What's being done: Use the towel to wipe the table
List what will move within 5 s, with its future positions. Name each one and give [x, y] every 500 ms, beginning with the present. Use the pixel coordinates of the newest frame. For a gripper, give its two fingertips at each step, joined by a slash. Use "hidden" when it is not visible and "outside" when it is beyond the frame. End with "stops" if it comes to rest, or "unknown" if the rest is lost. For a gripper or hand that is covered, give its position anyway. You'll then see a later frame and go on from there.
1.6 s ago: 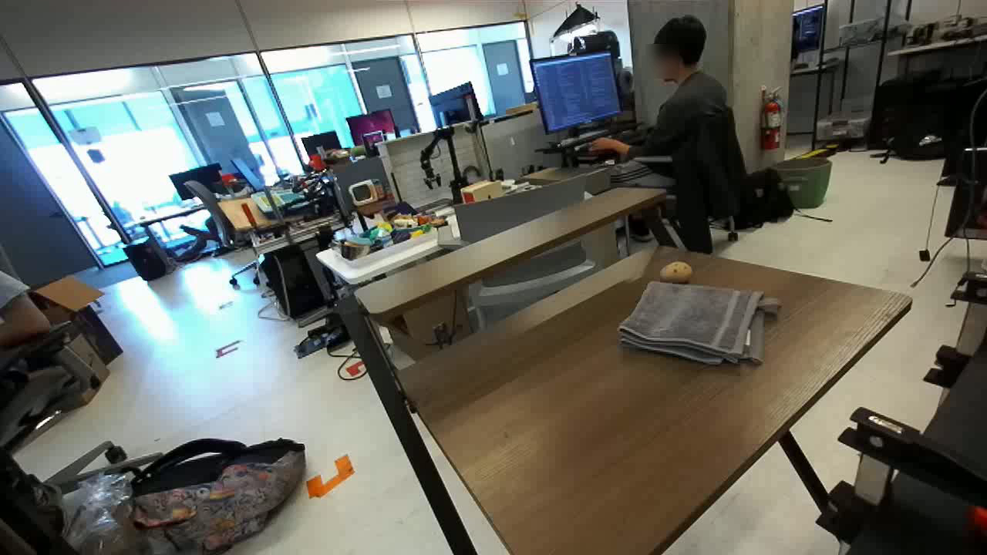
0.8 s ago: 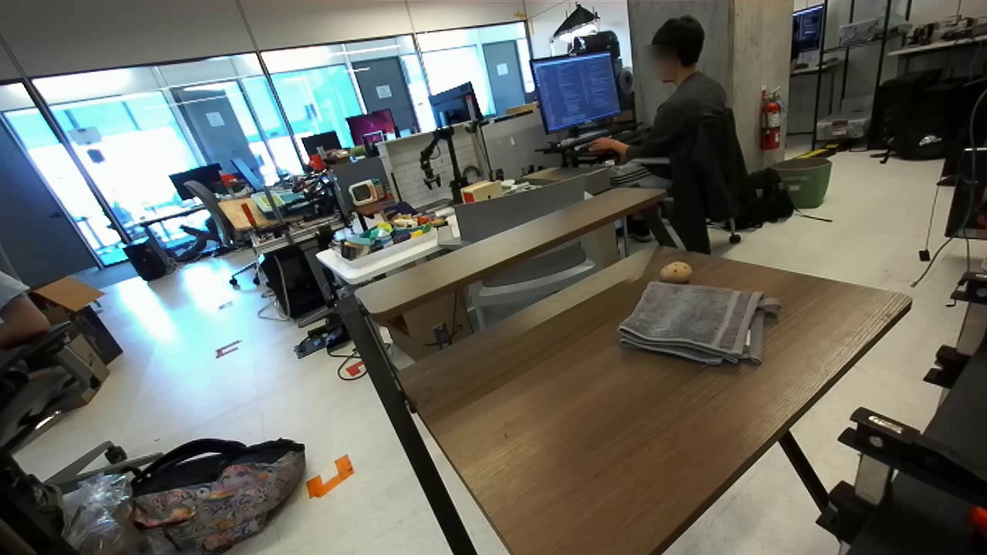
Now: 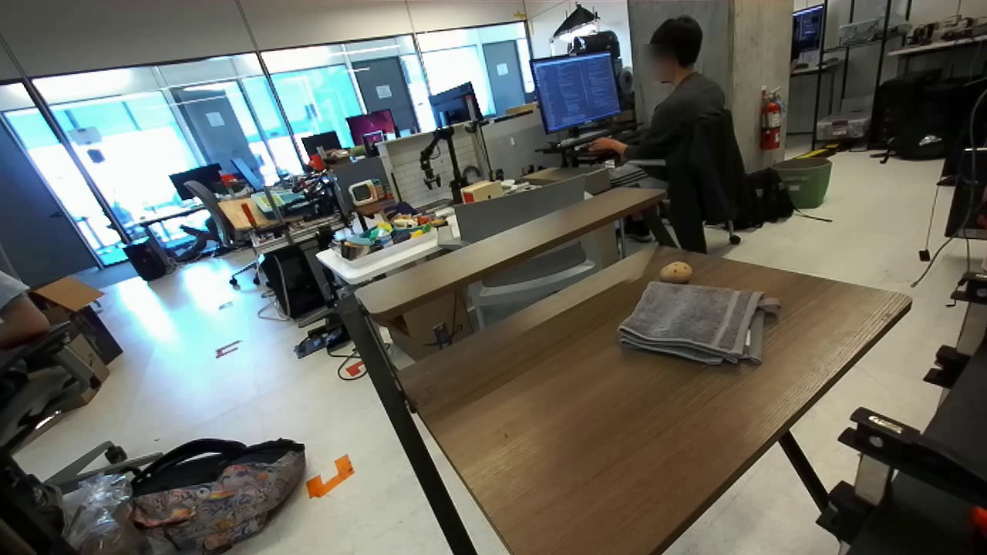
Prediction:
folded gray towel: [696, 322] [696, 322] [696, 322] [696, 322] [696, 322] [696, 322] [696, 322] [696, 322] [696, 322] [698, 321] [729, 301]
gripper: outside outside outside [941, 49]/[870, 54] [925, 78]/[853, 86] [852, 142]/[778, 151] [787, 225]/[716, 228] [780, 231]/[710, 231] [730, 256]/[668, 248] [712, 320]/[652, 311] [743, 317]/[687, 307]

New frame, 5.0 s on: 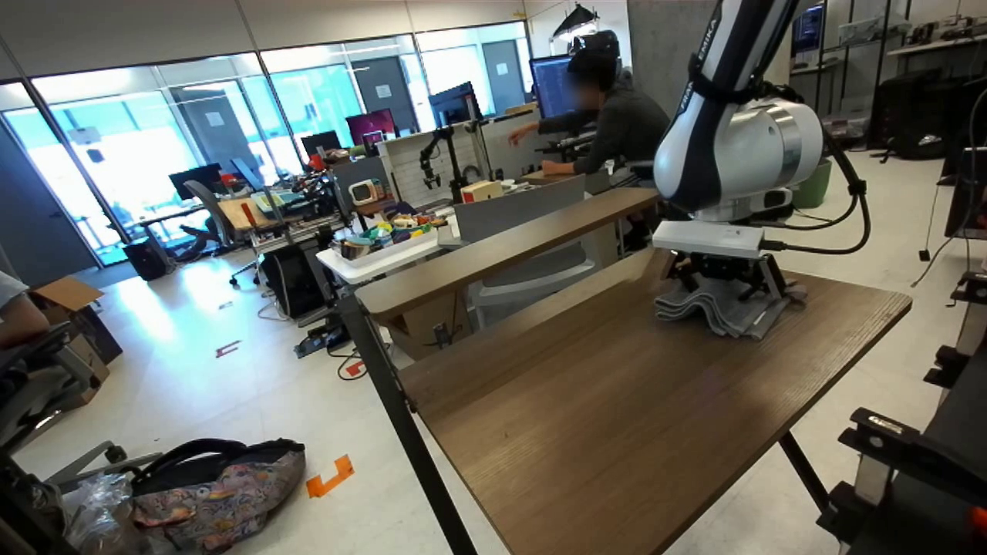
folded gray towel: [729, 301] [753, 292] [749, 301] [704, 336] [683, 353] [683, 353] [684, 353] [686, 354] [681, 332] [655, 309] [607, 316]
gripper: [743, 317]/[687, 307] [776, 292]/[725, 284] [784, 314]/[721, 315] [721, 347]/[654, 353] [658, 299]/[603, 293] [677, 281]/[619, 280] [712, 284]/[645, 292] [743, 357]/[672, 370] [729, 347]/[662, 353] [704, 332]/[649, 326] [599, 348]/[549, 334]

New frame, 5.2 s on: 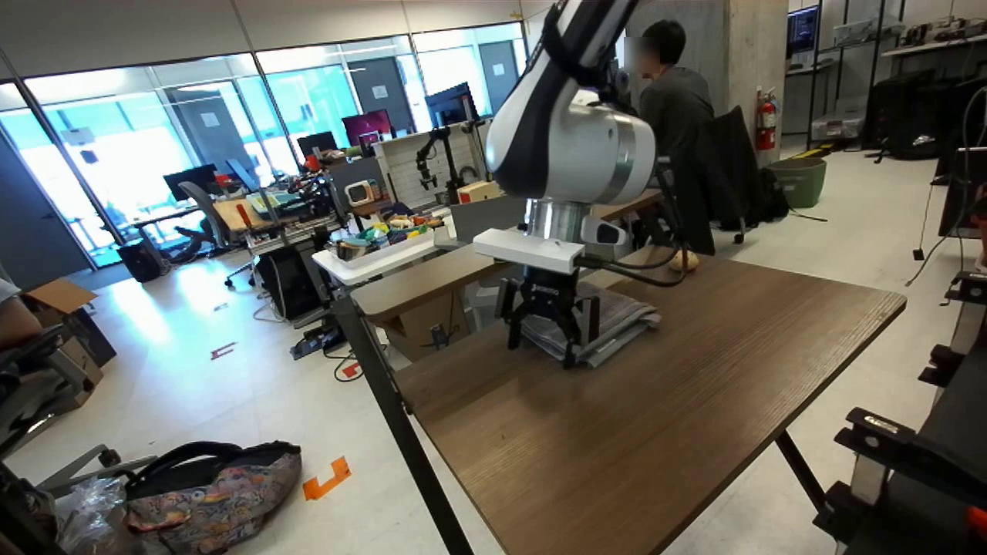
folded gray towel: [586, 324] [586, 324] [586, 324] [586, 325] [582, 341] [574, 371] [566, 400] [510, 408] [509, 388] [529, 430] [610, 397]
gripper: [568, 368]/[516, 350] [559, 345]/[508, 325] [601, 272]/[552, 255] [636, 332]/[586, 319] [638, 342]/[589, 329] [668, 345]/[610, 345] [651, 402]/[586, 410] [580, 419]/[521, 414] [574, 404]/[522, 394] [606, 432]/[537, 438] [719, 429]/[642, 459]

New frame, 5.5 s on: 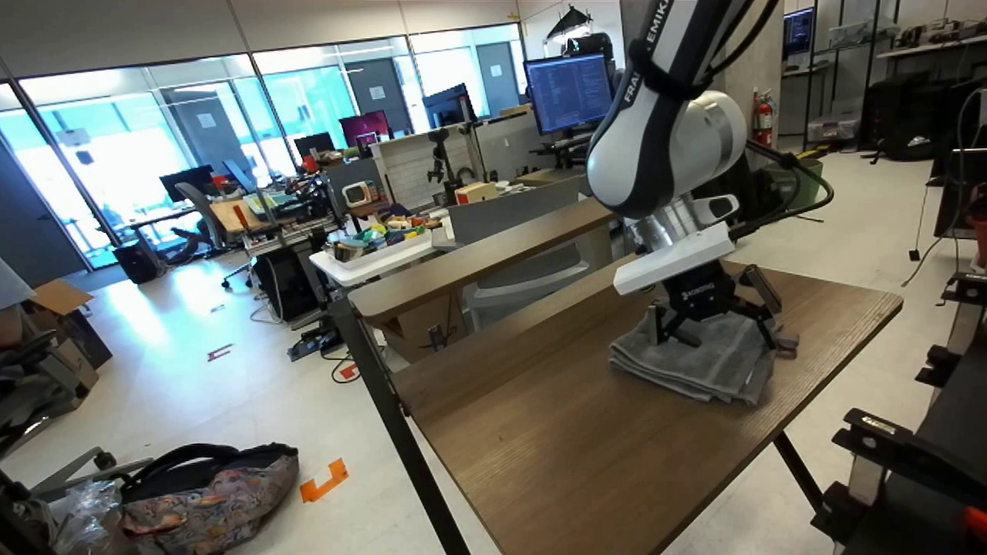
folded gray towel: [700, 355] [719, 334] [733, 315] [711, 311] [696, 308] [696, 308] [696, 308] [694, 309] [688, 308] stops
gripper: [773, 348]/[705, 366] [796, 321]/[735, 333] [792, 318]/[737, 325] [743, 287]/[688, 279] [728, 232]/[684, 209] [714, 235]/[680, 207] [724, 240]/[693, 209] [712, 265]/[684, 234] [678, 271]/[653, 240] [680, 270]/[657, 240] [683, 281]/[667, 260]

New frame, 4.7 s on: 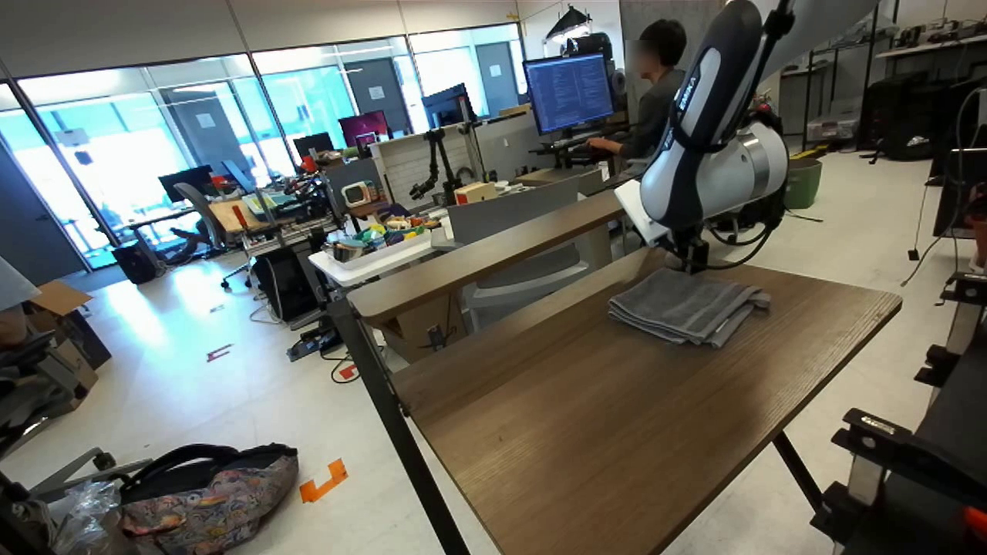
gripper: [684, 276]/[662, 247] [680, 278]/[668, 262] [650, 264]/[650, 264] [648, 251]/[635, 236] [711, 233]/[681, 205] [726, 251]/[694, 225] [723, 269]/[693, 242] [705, 259]/[681, 231] [715, 270]/[692, 242] [710, 274]/[688, 246] [701, 274]/[688, 258]

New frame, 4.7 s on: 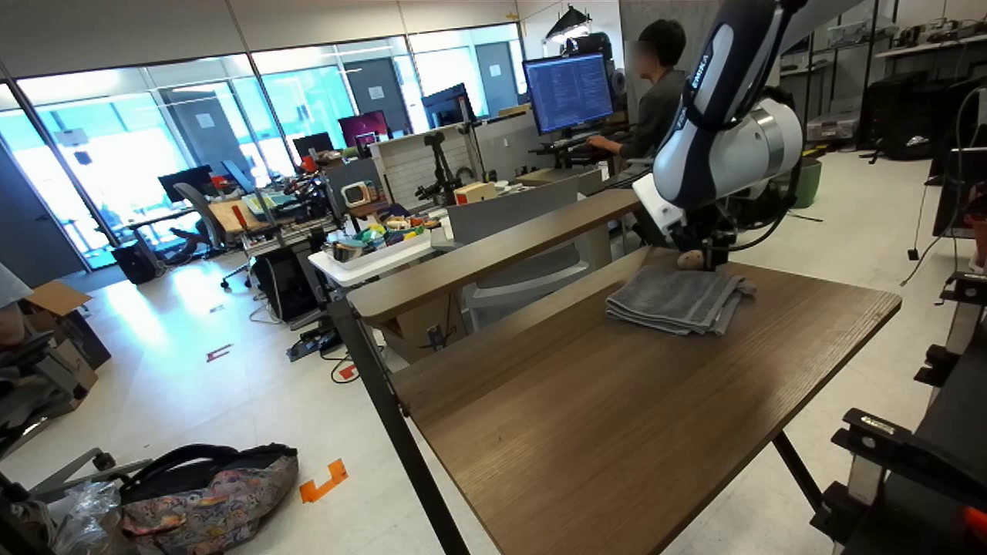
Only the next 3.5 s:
tan spotted toy potato: [692, 261] [684, 257] [676, 253] [639, 303] [603, 353] [584, 391] [598, 403] [594, 405]
gripper: [708, 274]/[688, 248] [696, 273]/[688, 262] [667, 265]/[664, 262] [583, 266]/[579, 262] [568, 364]/[562, 360] [600, 413]/[577, 403] [634, 360]/[572, 338] [678, 256]/[603, 235]

